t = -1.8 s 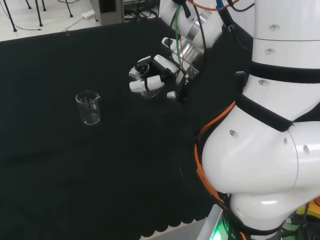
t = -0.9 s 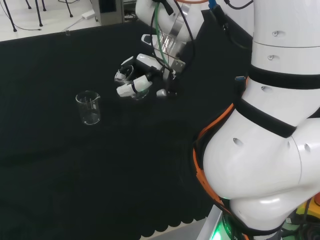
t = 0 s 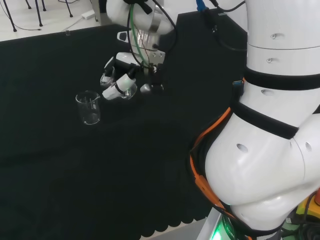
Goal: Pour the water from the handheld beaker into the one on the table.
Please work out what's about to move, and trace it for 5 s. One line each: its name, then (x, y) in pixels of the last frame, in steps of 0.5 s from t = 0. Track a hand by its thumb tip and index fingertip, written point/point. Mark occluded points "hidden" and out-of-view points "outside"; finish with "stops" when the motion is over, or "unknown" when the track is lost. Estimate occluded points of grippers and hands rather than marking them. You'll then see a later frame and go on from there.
clear glass beaker: (119, 83) (113, 85) (110, 84) (107, 83) (107, 84) (106, 85) (105, 84) (104, 84) (103, 84) (101, 84) (99, 84)
white robot hand: (105, 96)/(103, 81) (98, 99)/(97, 84) (97, 99)/(95, 84) (95, 98)/(94, 83) (97, 101)/(94, 85) (97, 103)/(94, 86) (96, 103)/(93, 87) (96, 103)/(93, 87) (96, 104)/(93, 88) stops

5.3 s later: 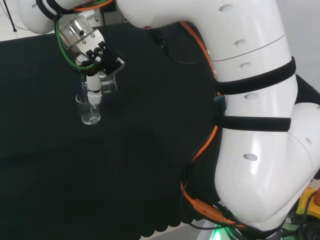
clear glass beaker: (99, 84) (98, 83) (98, 83) (96, 83) (96, 83) (94, 83) (95, 82) (98, 80) (100, 77) (102, 73) (105, 69)
white robot hand: (94, 104)/(90, 88) (94, 104)/(90, 88) (93, 104)/(89, 88) (93, 103)/(88, 88) (92, 103)/(88, 87) (90, 103)/(86, 88) (91, 102)/(87, 87) (92, 101)/(89, 85) (91, 97)/(88, 81) (89, 91)/(87, 76) (89, 84)/(89, 69)

